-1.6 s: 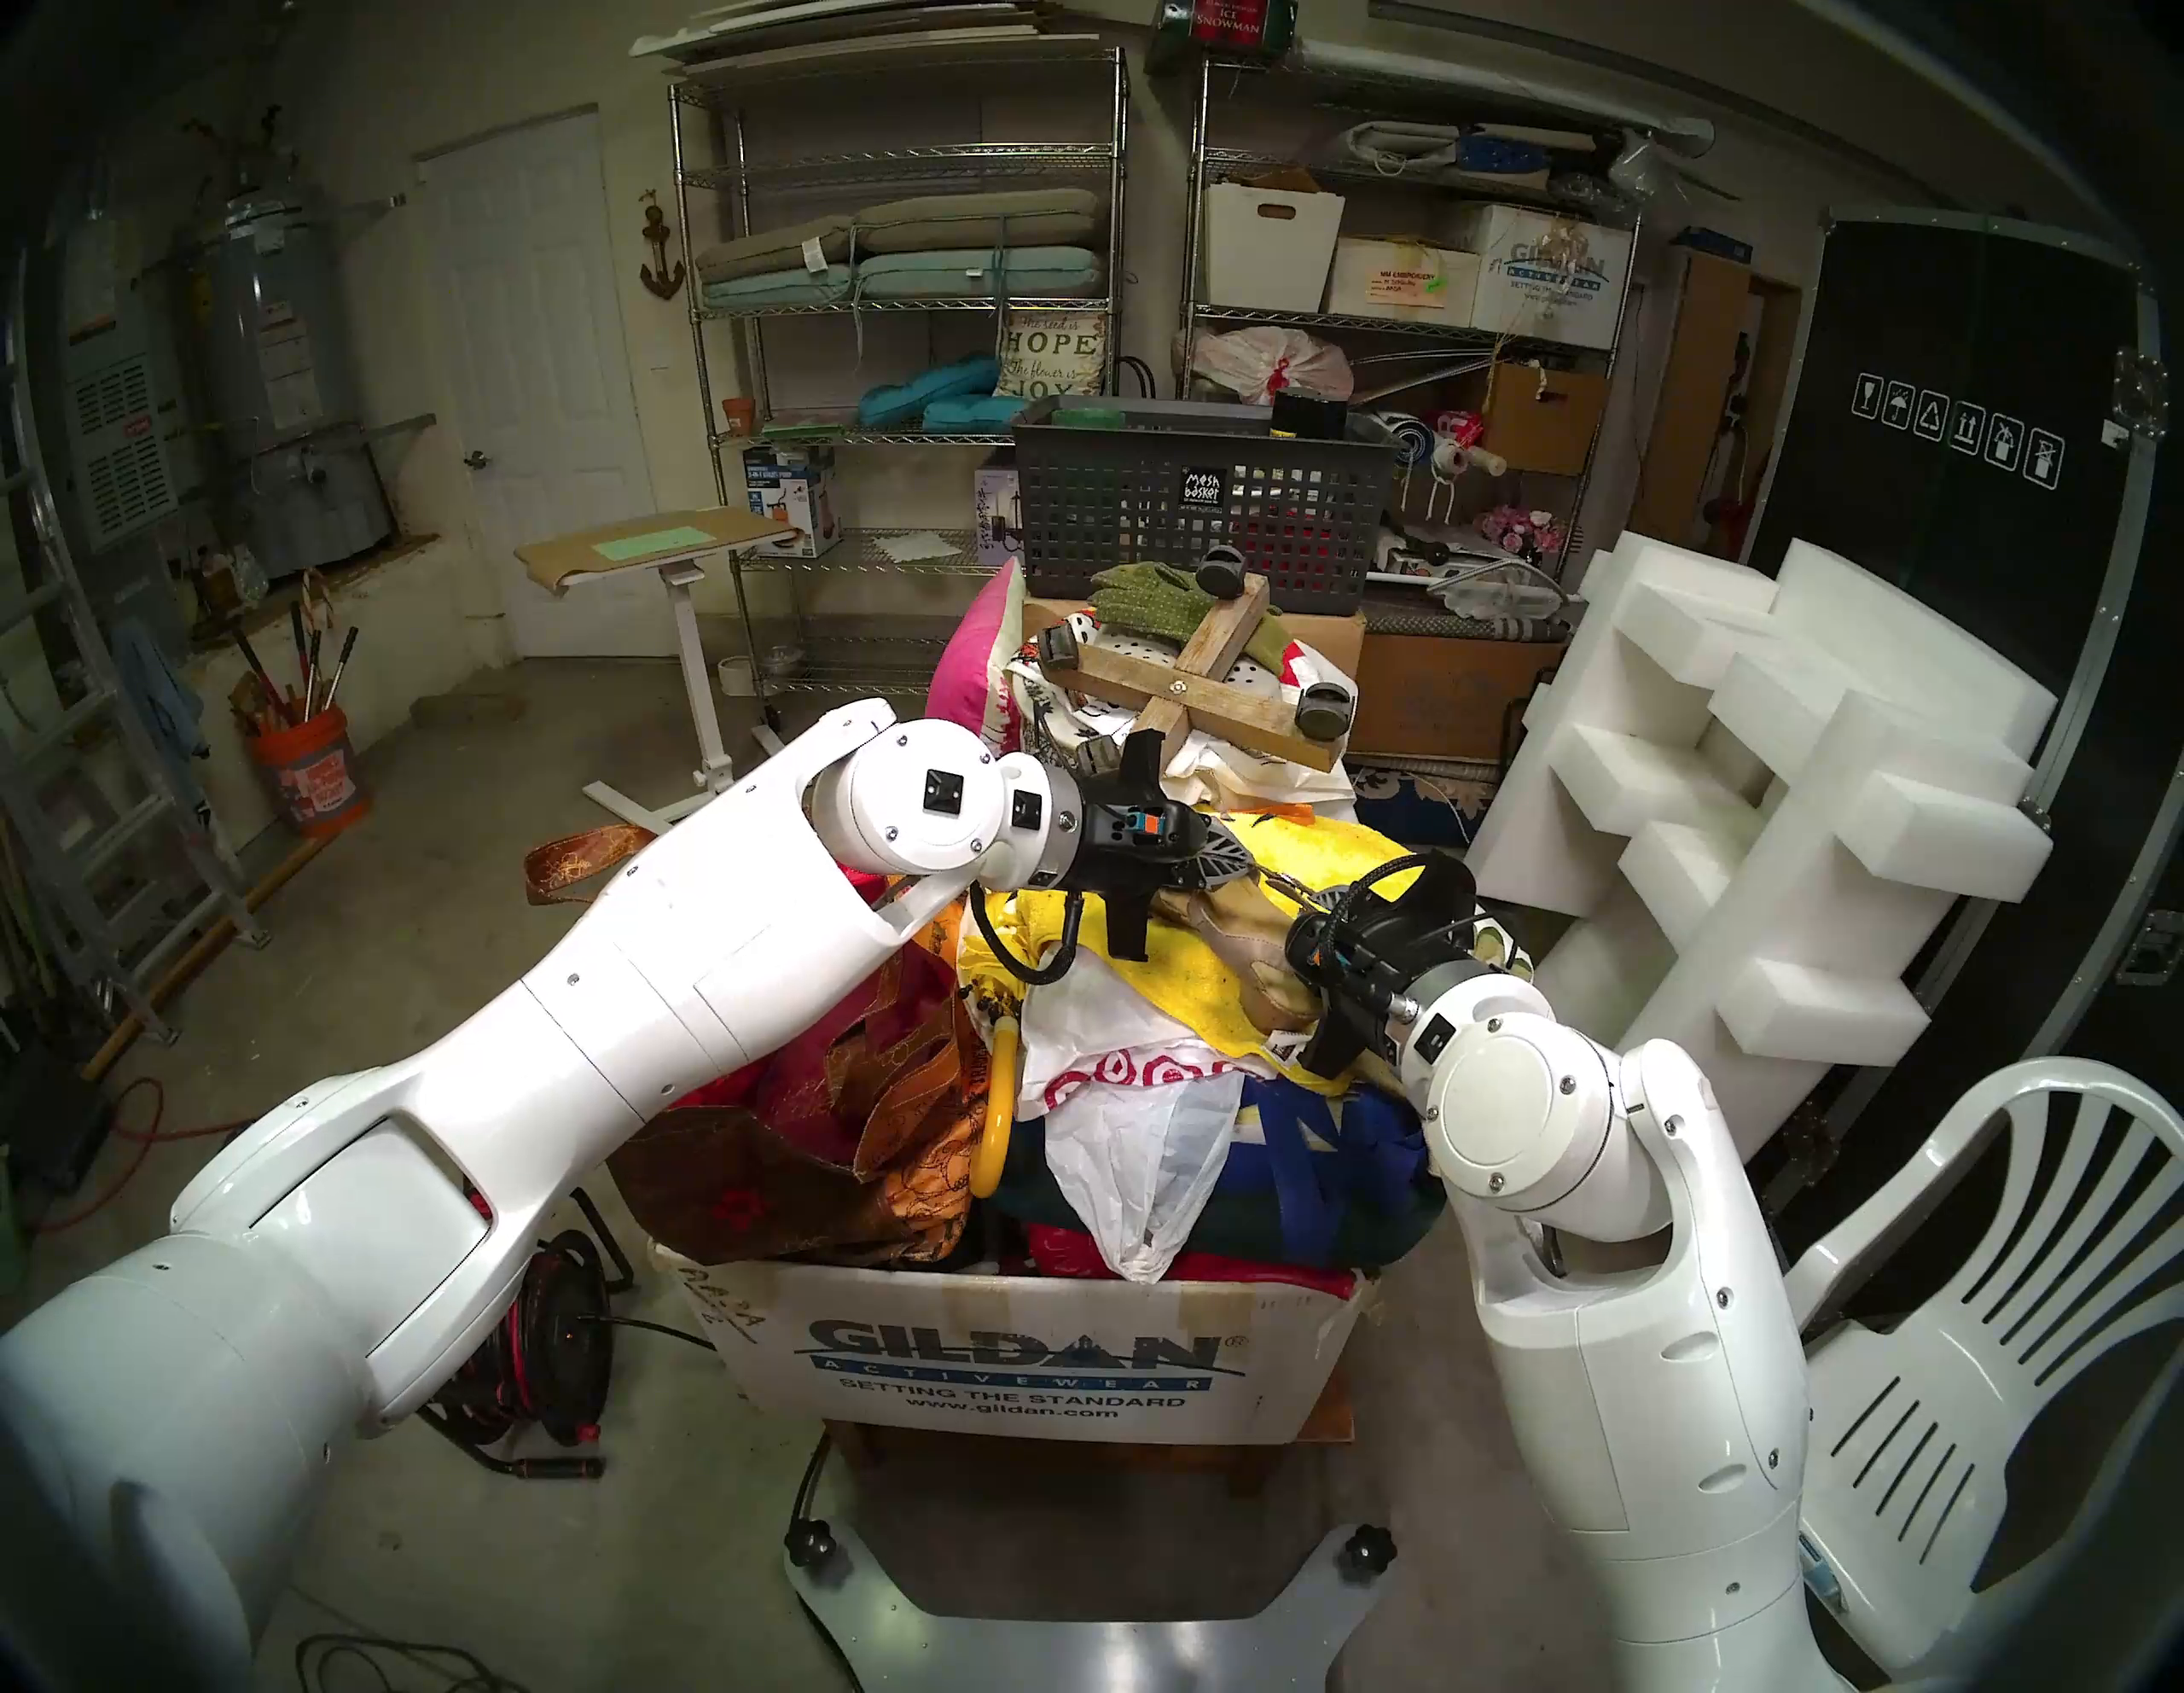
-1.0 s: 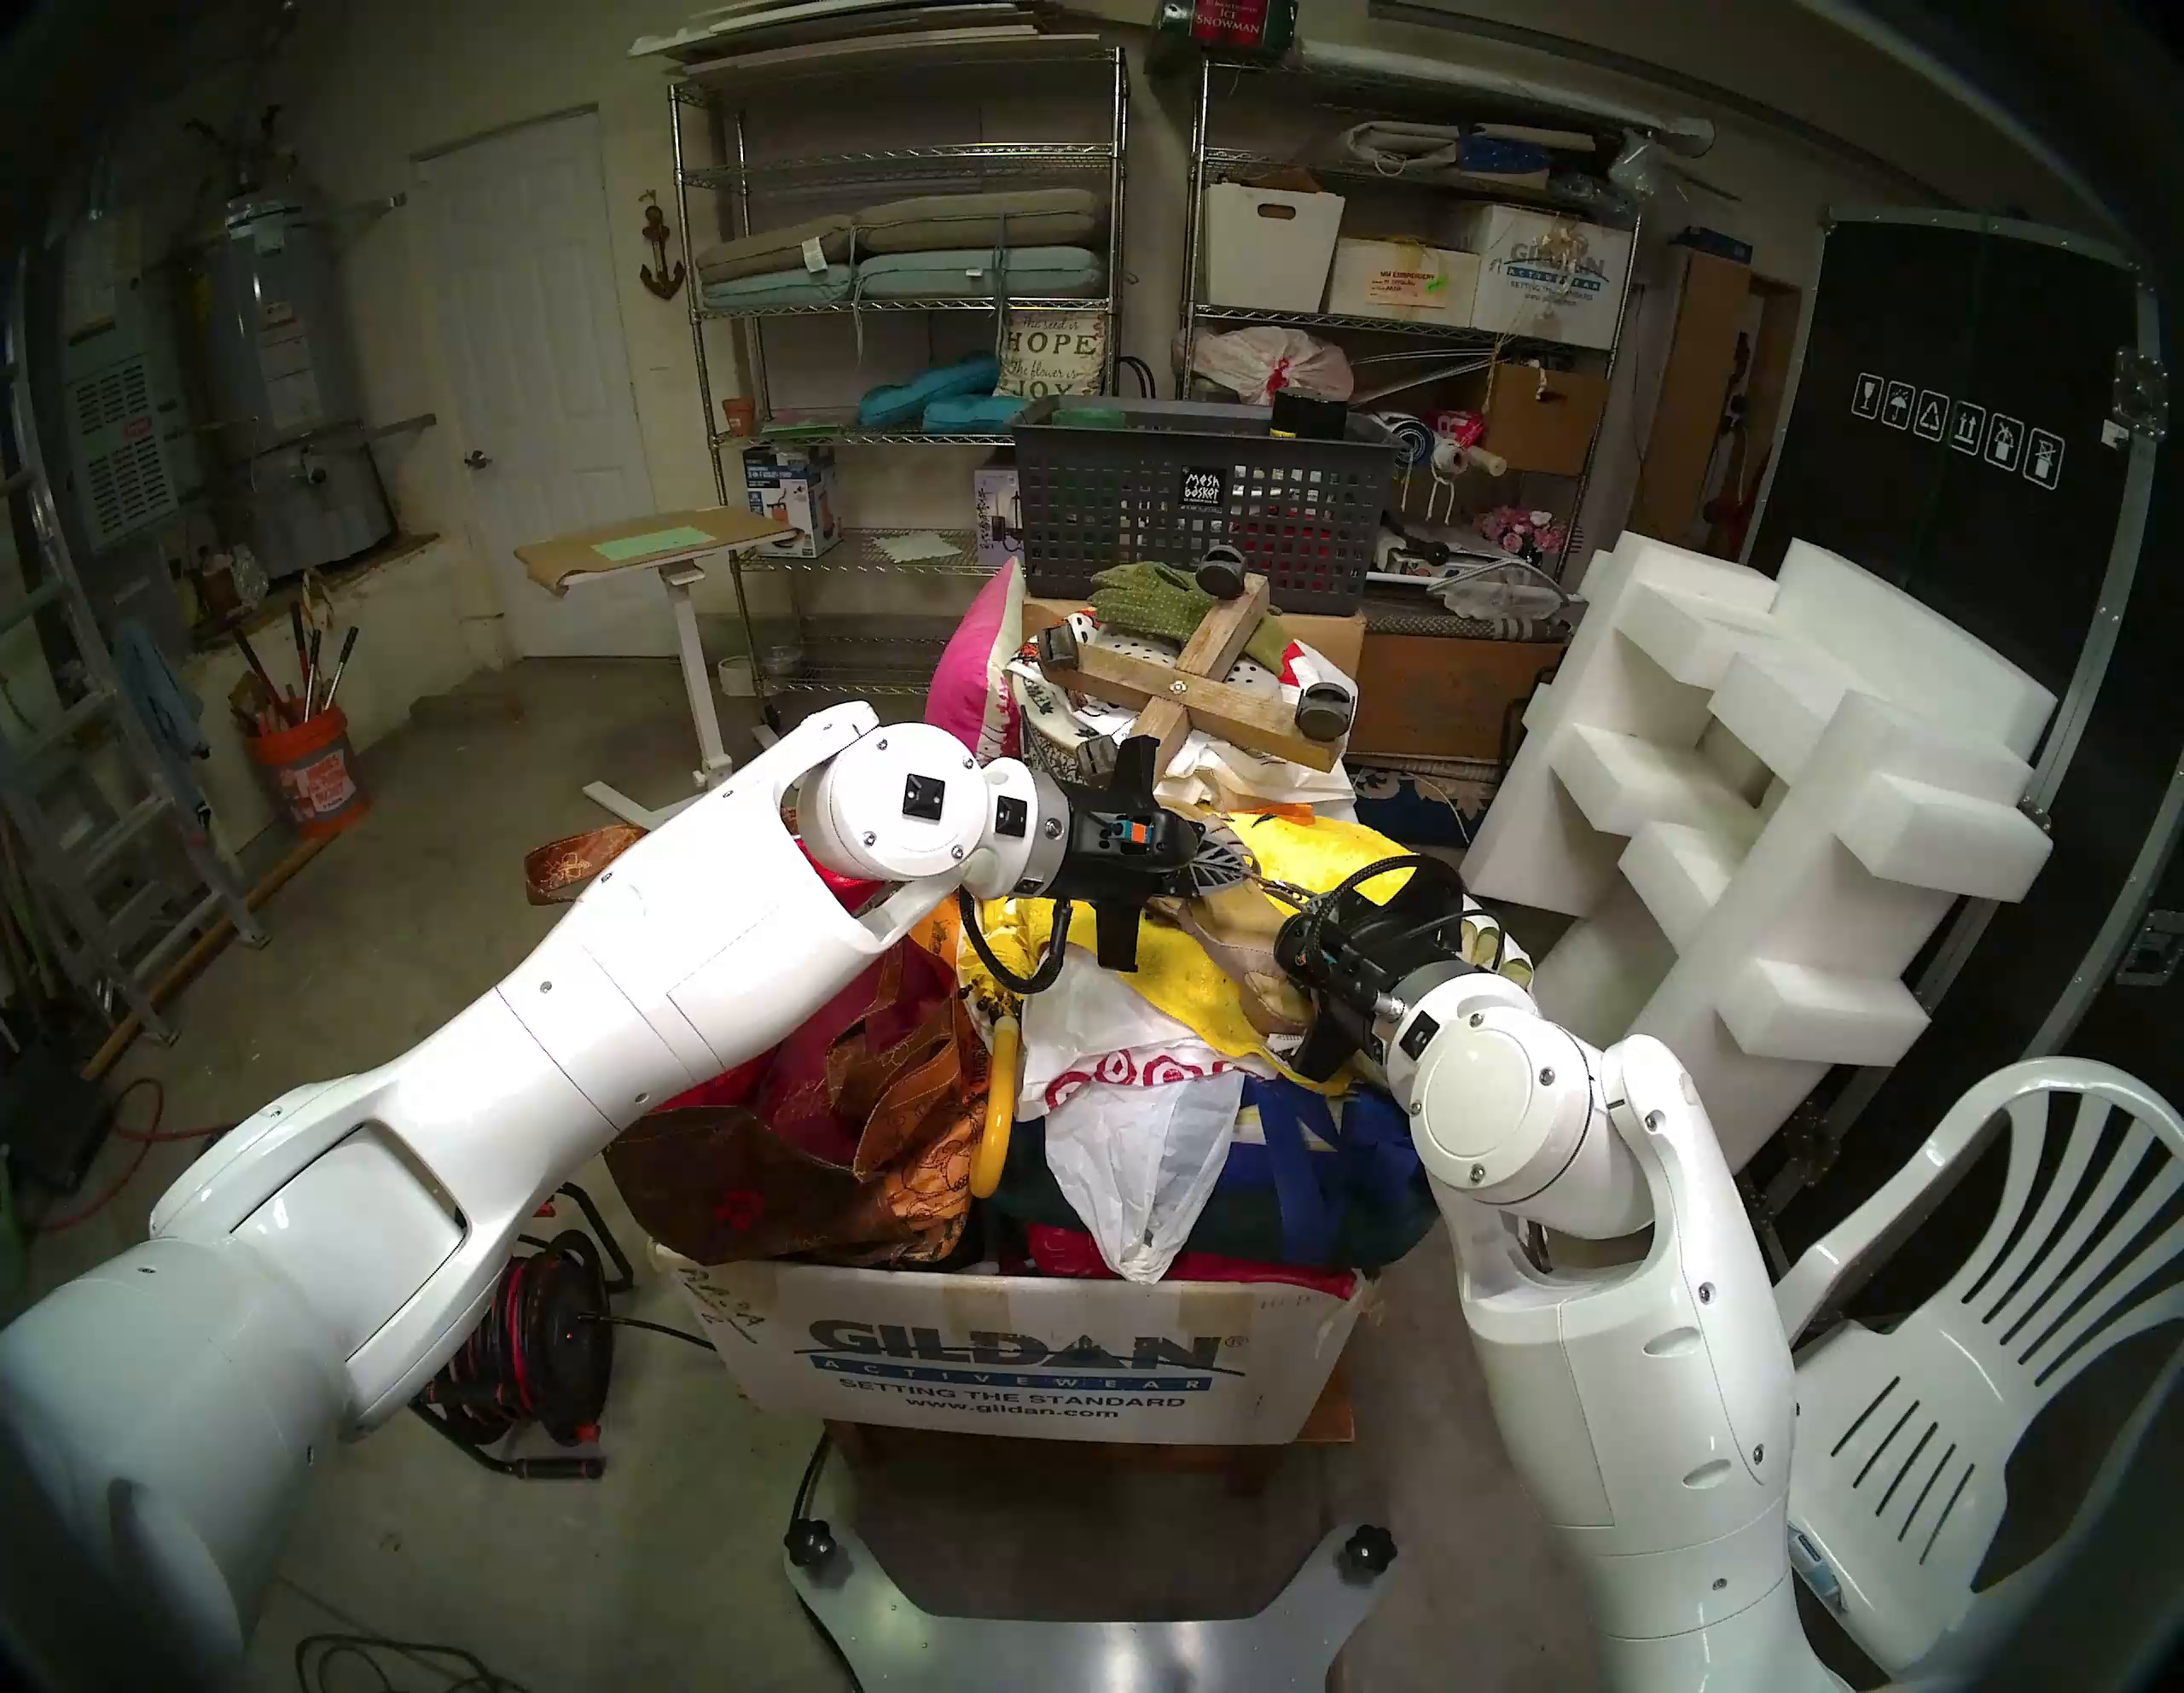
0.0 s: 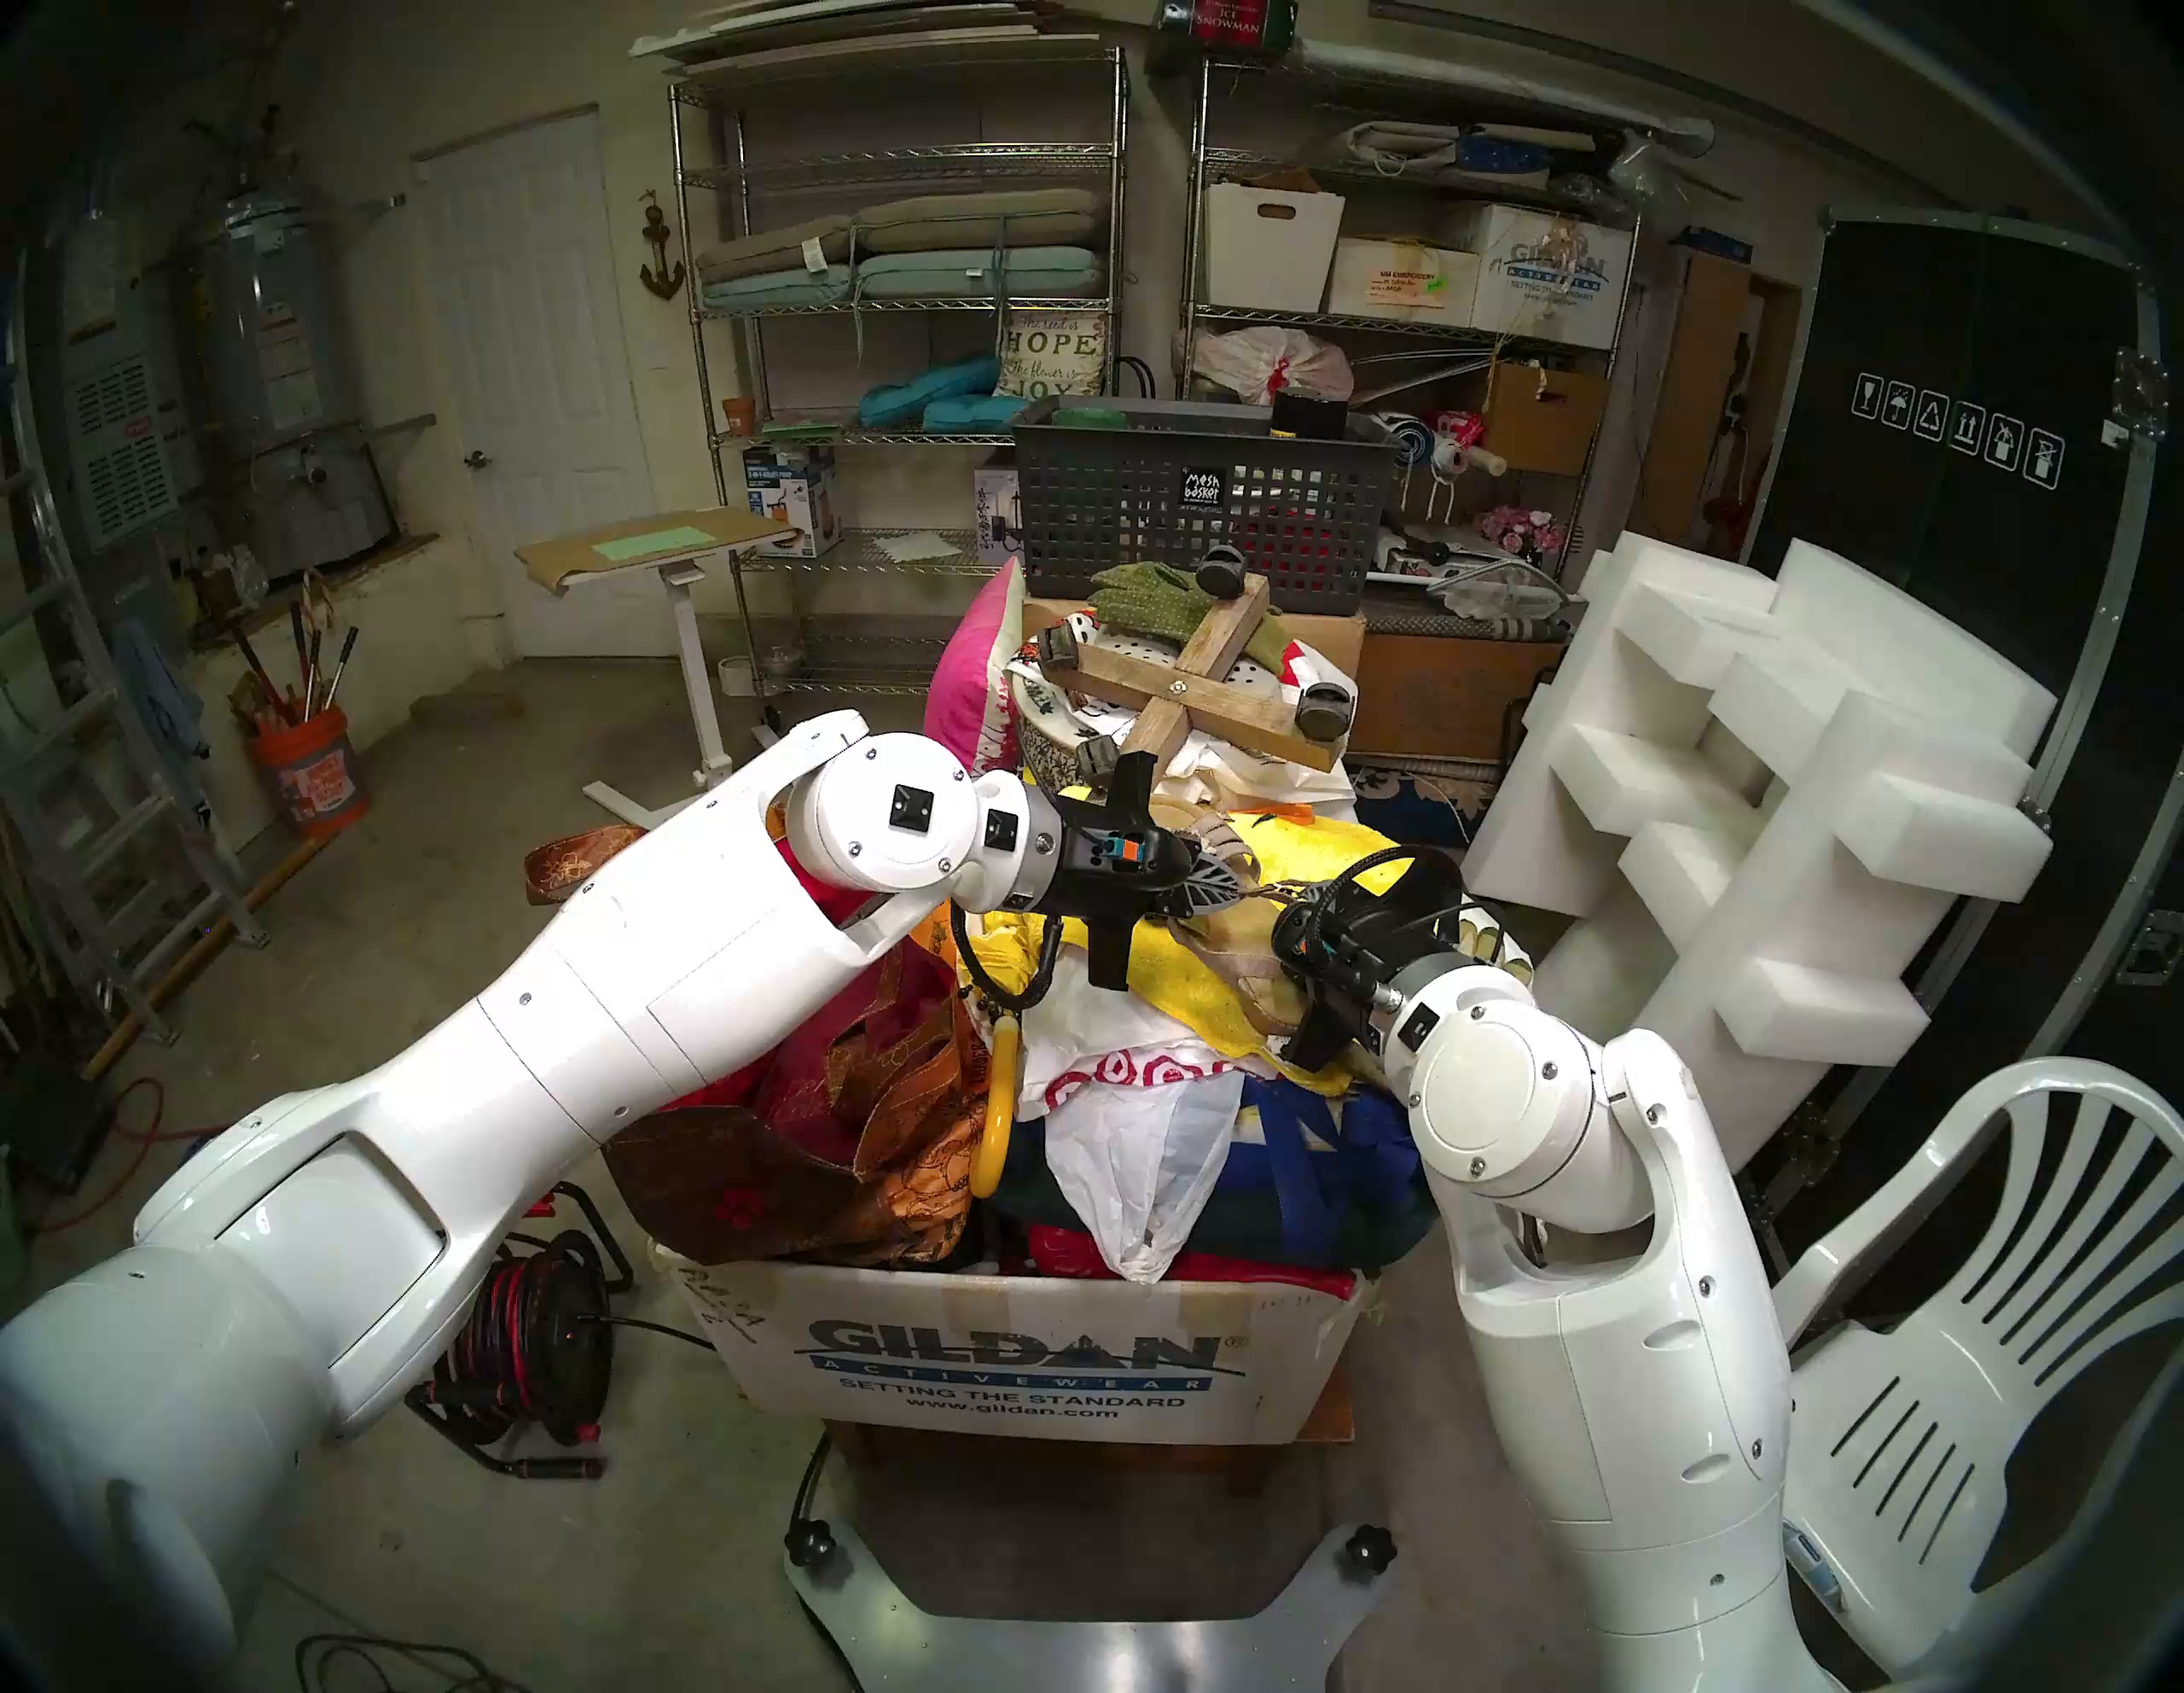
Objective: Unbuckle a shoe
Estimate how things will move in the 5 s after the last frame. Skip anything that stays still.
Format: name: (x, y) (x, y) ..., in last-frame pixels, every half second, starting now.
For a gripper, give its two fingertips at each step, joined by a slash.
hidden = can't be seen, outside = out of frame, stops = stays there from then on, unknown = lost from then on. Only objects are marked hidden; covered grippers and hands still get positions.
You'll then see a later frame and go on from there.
robot's right gripper: (1307, 883)/(1286, 914) (1295, 896)/(1289, 907) (1292, 885)/(1291, 888) (1288, 881)/(1287, 885) (1298, 885)/(1298, 888) (1297, 885)/(1296, 888) (1284, 888)/(1283, 891) (1280, 889)/(1279, 892) (1276, 882)/(1275, 885) (1285, 881)/(1284, 884) (1311, 872)/(1311, 875)

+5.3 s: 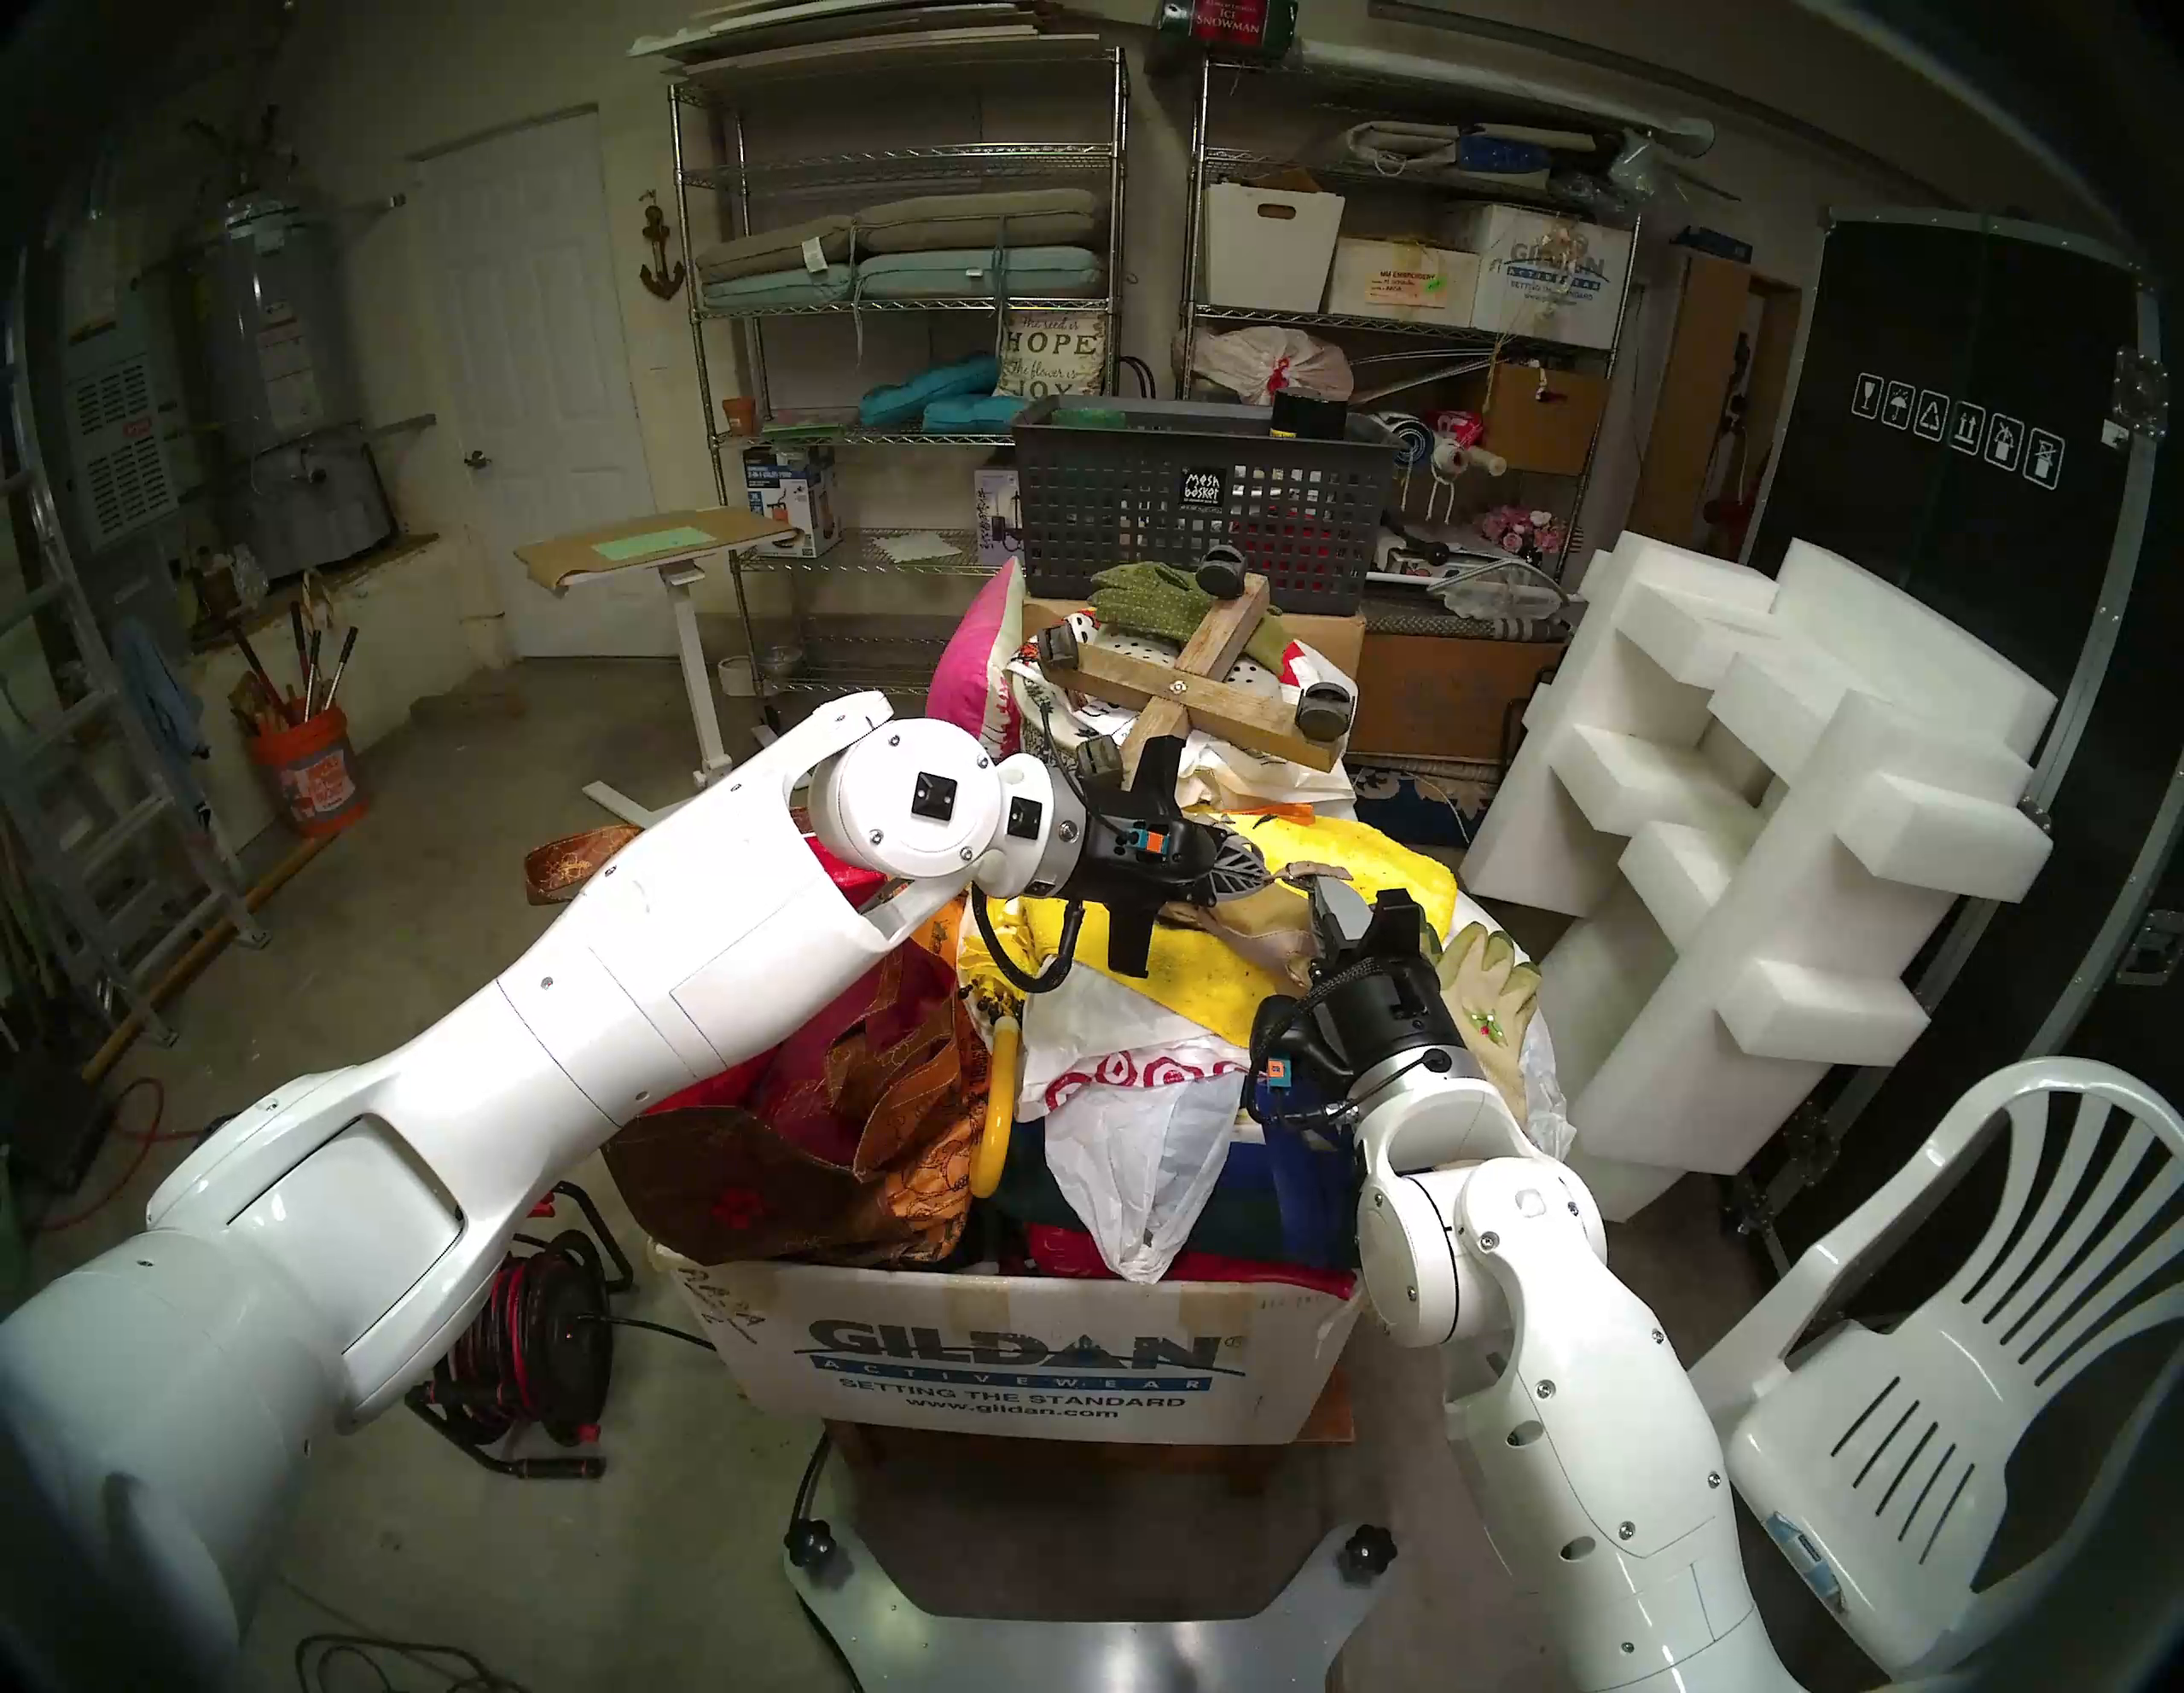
robot's left gripper: (1269, 877)/(1269, 881) (1250, 886)/(1249, 890) (1246, 893)/(1246, 897) (1242, 896)/(1242, 900) (1242, 885)/(1239, 900) (1243, 879)/(1241, 896) (1251, 874)/(1248, 895) (1245, 874)/(1240, 906) (1237, 880)/(1230, 920) stops
robot's right gripper: (1320, 872)/(1319, 875) (1290, 875)/(1289, 877) (1280, 890)/(1280, 893) (1272, 899)/(1272, 901) stops

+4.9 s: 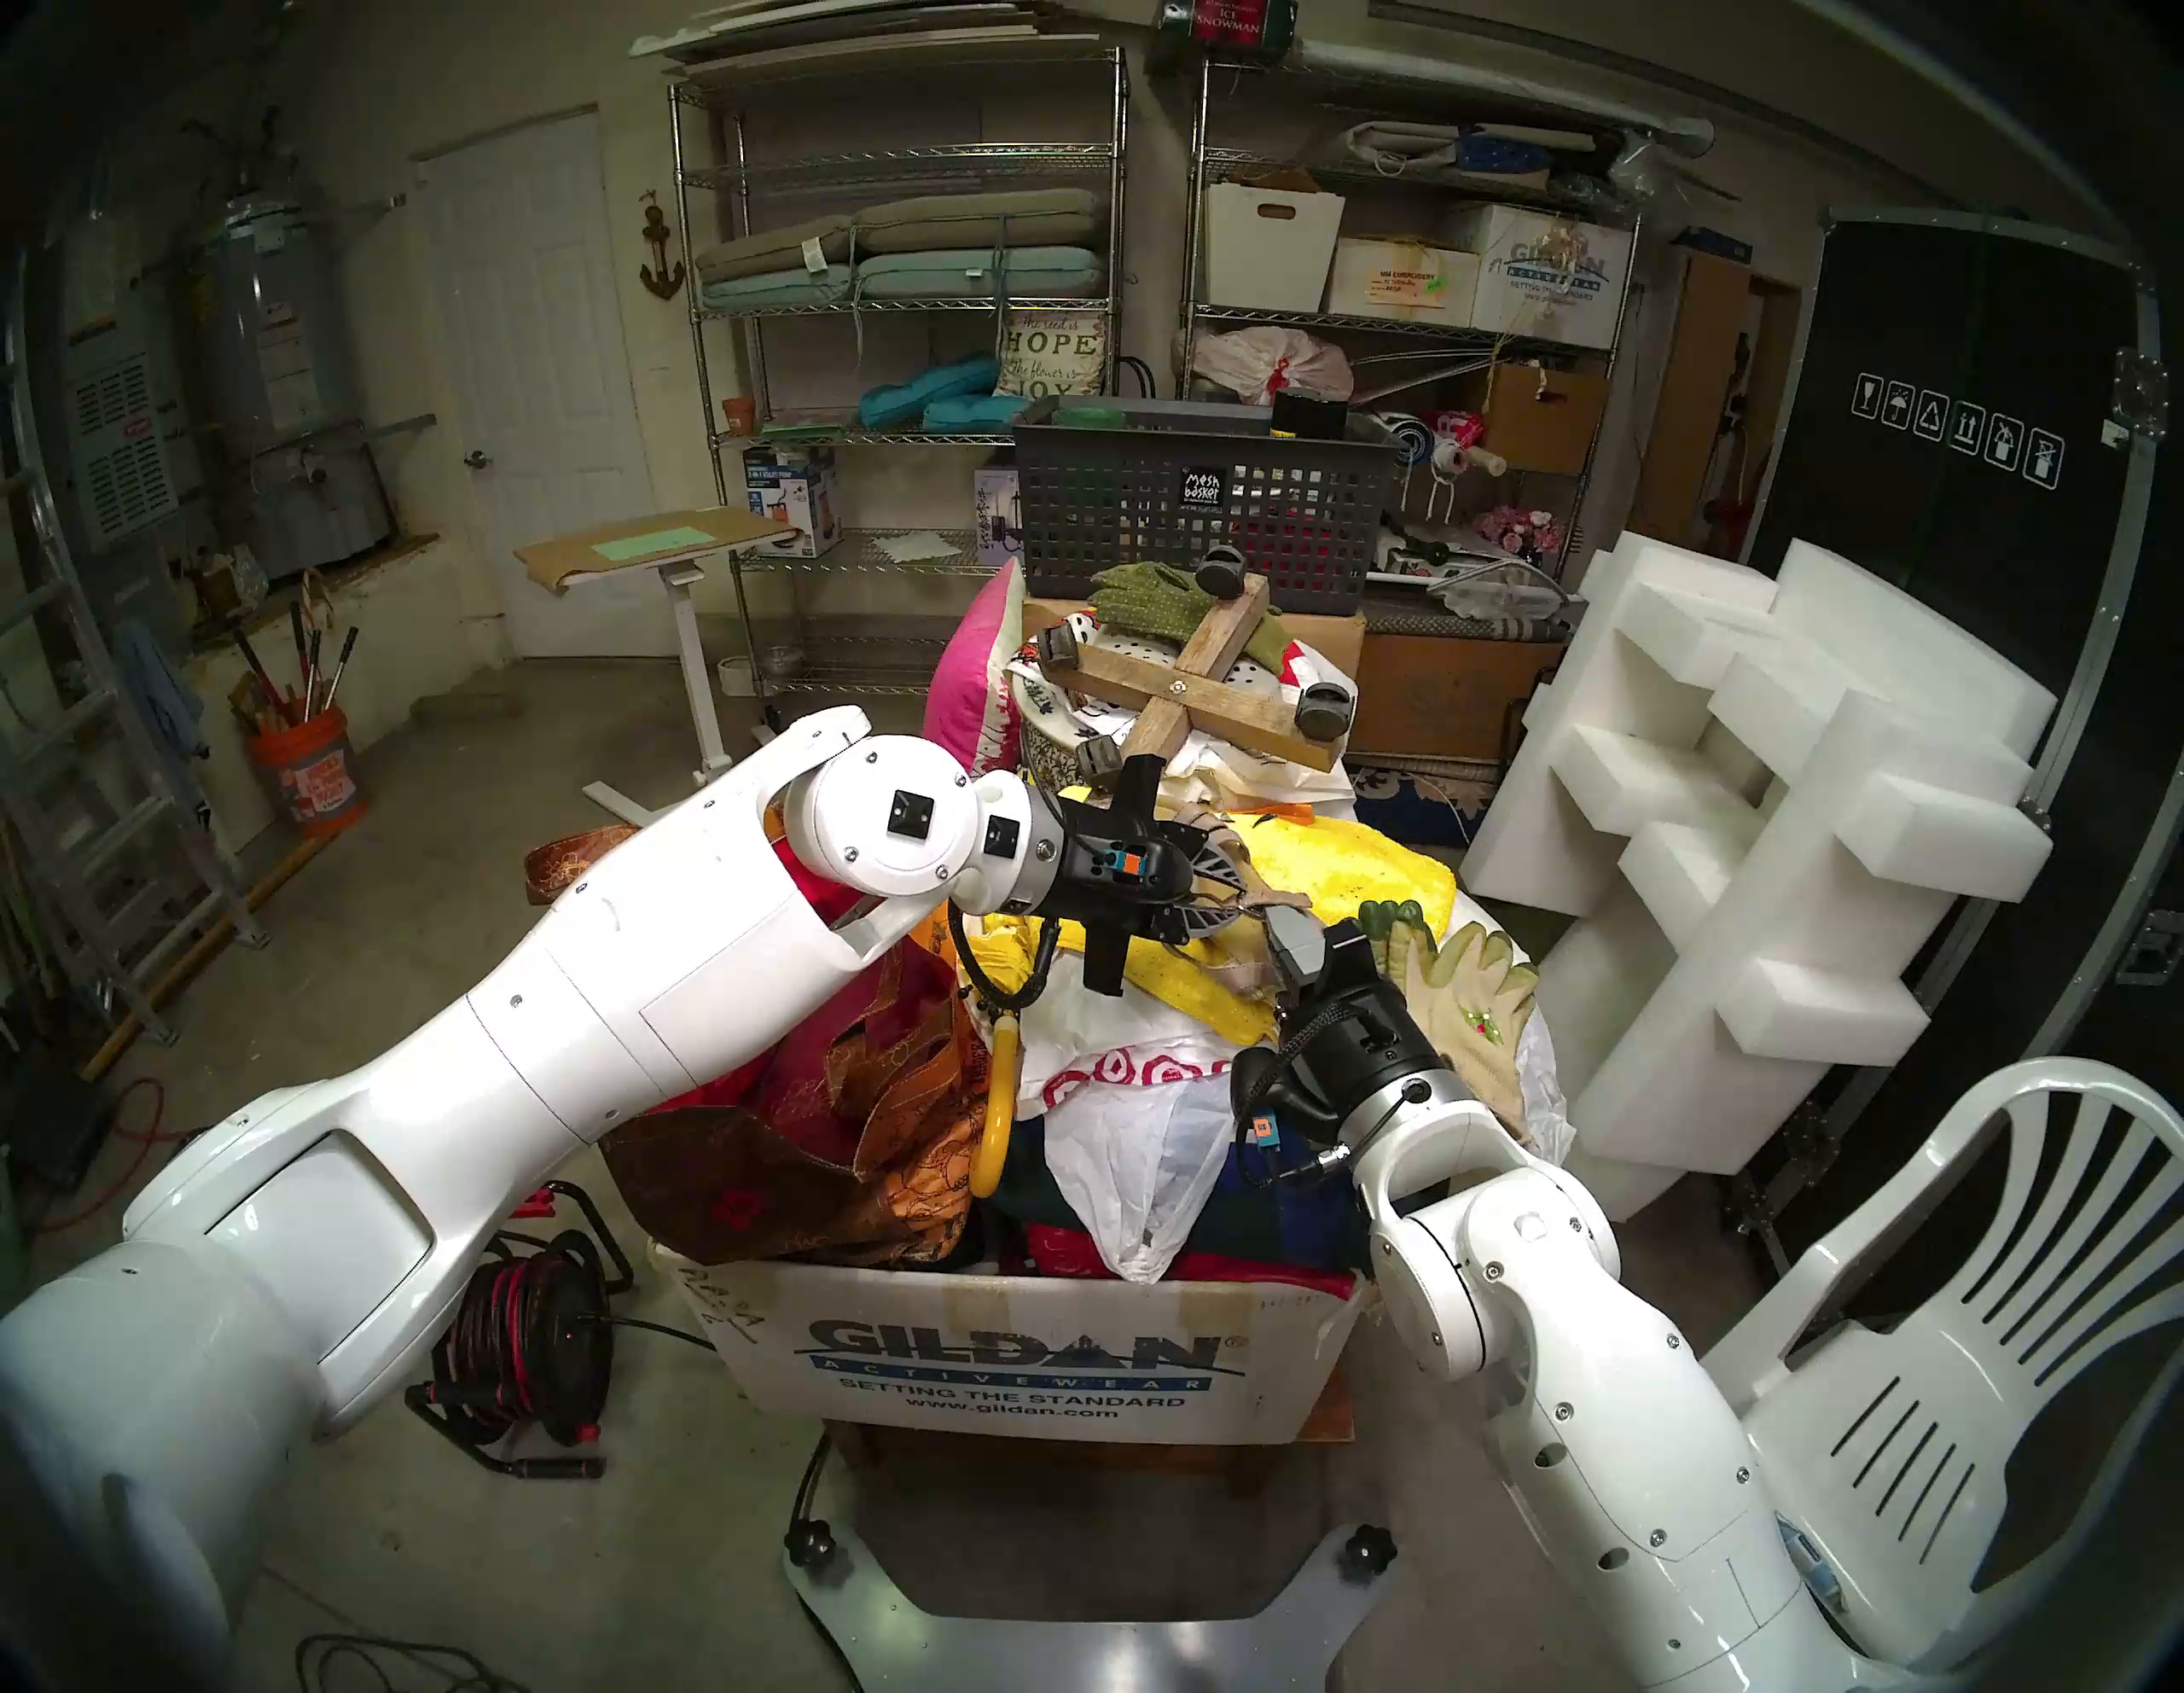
robot's left gripper: (1250, 880)/(1242, 919) (1263, 893)/(1255, 932) (1261, 893)/(1253, 933) (1262, 892)/(1254, 932) (1262, 887)/(1254, 926) (1260, 886)/(1251, 926) (1252, 875)/(1245, 918) (1236, 871)/(1229, 914) (1211, 868)/(1205, 911) (1202, 861)/(1197, 902) (1215, 876)/(1214, 892)

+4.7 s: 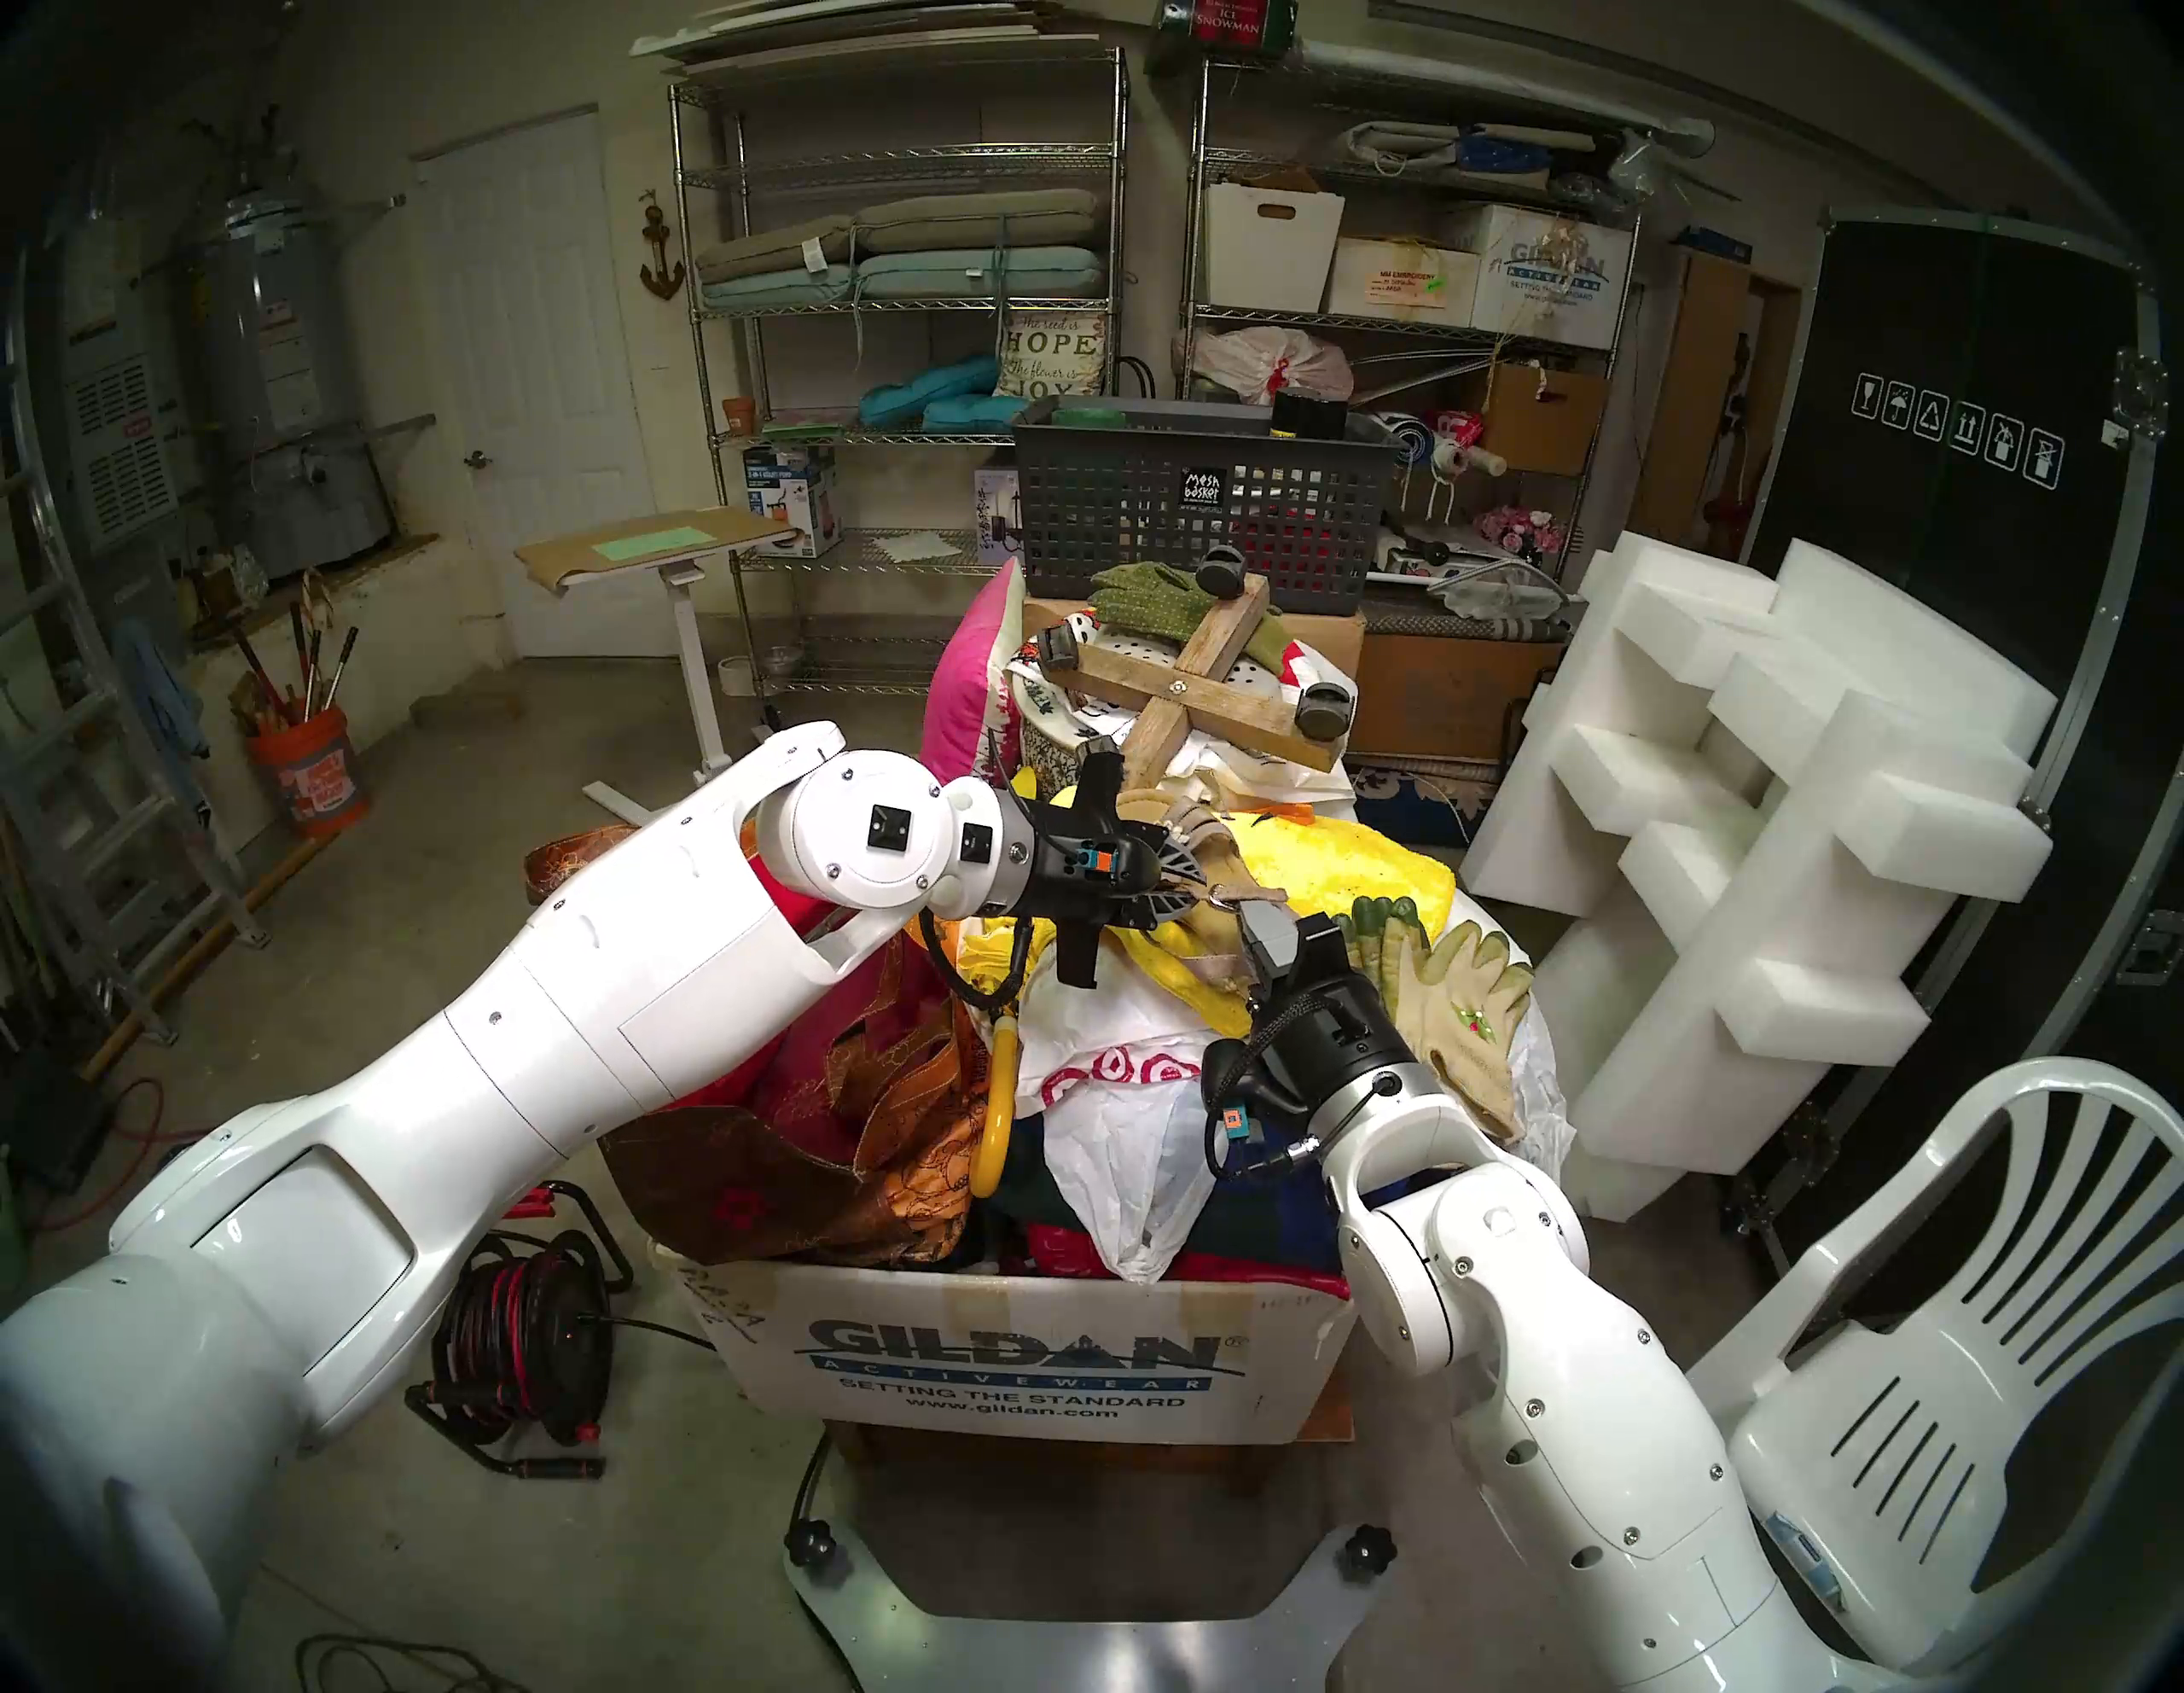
robot's left gripper: (1209, 865)/(1204, 905) (1215, 881)/(1215, 885) (1225, 885)/(1224, 889) (1228, 888)/(1228, 892) (1220, 893)/(1219, 896) (1215, 892)/(1214, 896) (1183, 845)/(1183, 849) (1186, 802)/(1187, 807) (1194, 759)/(1200, 821) (1190, 765)/(1203, 871) (1146, 688)/(1181, 806)
robot's right gripper: (1239, 895)/(1239, 898) (1241, 893)/(1241, 895) (1261, 875)/(1261, 878) (1267, 874)/(1267, 877) (1288, 874)/(1288, 877) (1312, 876)/(1312, 879) (1303, 879)/(1302, 882) (1279, 854)/(1279, 857) (1278, 873)/(1277, 877) (1291, 896)/(1275, 929) (1328, 818)/(1260, 915)

